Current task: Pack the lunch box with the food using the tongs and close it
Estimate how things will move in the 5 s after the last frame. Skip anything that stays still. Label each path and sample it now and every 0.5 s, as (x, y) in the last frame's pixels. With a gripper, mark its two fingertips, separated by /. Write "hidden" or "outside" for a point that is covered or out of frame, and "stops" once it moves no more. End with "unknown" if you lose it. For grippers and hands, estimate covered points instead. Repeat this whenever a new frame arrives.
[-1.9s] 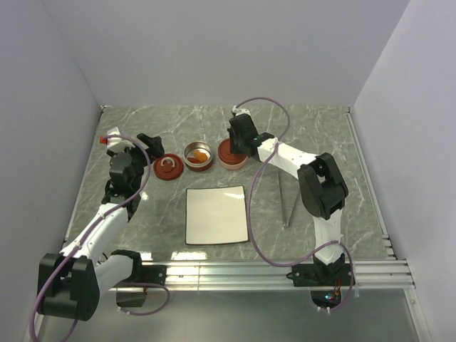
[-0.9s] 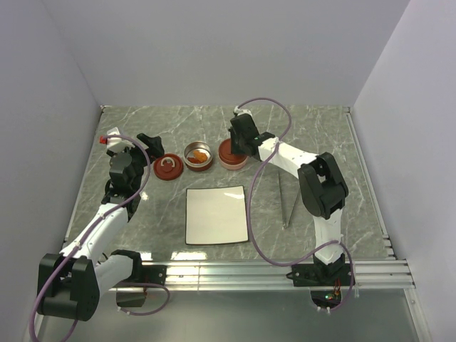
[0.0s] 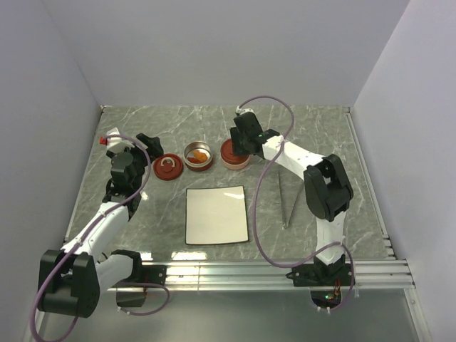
robot's left gripper: (137, 148)/(157, 138) (144, 150)/(165, 139) (153, 160)/(173, 148) (161, 164)/(179, 153) (161, 163)/(174, 155) (162, 160)/(172, 155) (163, 159)/(171, 154) (164, 158)/(165, 158) (155, 158)/(173, 147) (158, 171)/(175, 159) (158, 176)/(175, 165)
robot's right gripper: (236, 151)/(248, 149) (239, 142)/(251, 140) (242, 148)/(254, 145) (246, 147)/(258, 145) (247, 149)/(258, 147) (247, 150)/(258, 148) stops

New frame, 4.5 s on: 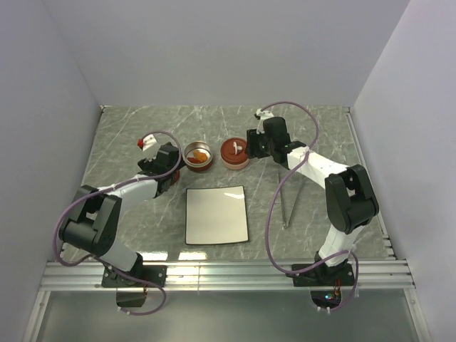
dark red lid with a curved handle: (166, 172) (167, 172) (166, 171) (164, 171) (163, 171) (164, 169) (168, 160) (182, 149) (193, 149) (198, 151) (198, 152)
robot's left gripper: (158, 170)/(176, 159) (158, 176)/(175, 165) (160, 170)/(171, 163) (161, 168)/(165, 166) (164, 166)/(164, 166) (170, 163)/(170, 163) (171, 158)/(171, 158) (186, 146)/(186, 146) (200, 145)/(200, 145) (203, 151)/(203, 151) (204, 150)/(204, 150)

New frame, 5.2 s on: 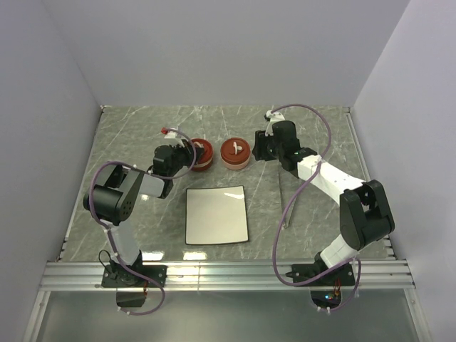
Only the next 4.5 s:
robot's left gripper: (203, 149)/(203, 149) (202, 149)/(202, 149) (200, 152)/(202, 152) (197, 153)/(204, 153) (193, 153)/(202, 153) (182, 150)/(193, 149) (149, 147)/(159, 143) (129, 145)/(143, 137) stops
robot's right gripper: (253, 151)/(264, 150) (253, 151)/(263, 150) (253, 152)/(263, 150) (254, 153)/(264, 152) (254, 154)/(264, 152) (254, 154)/(265, 153) (270, 155)/(281, 155) (291, 145)/(302, 147) stops

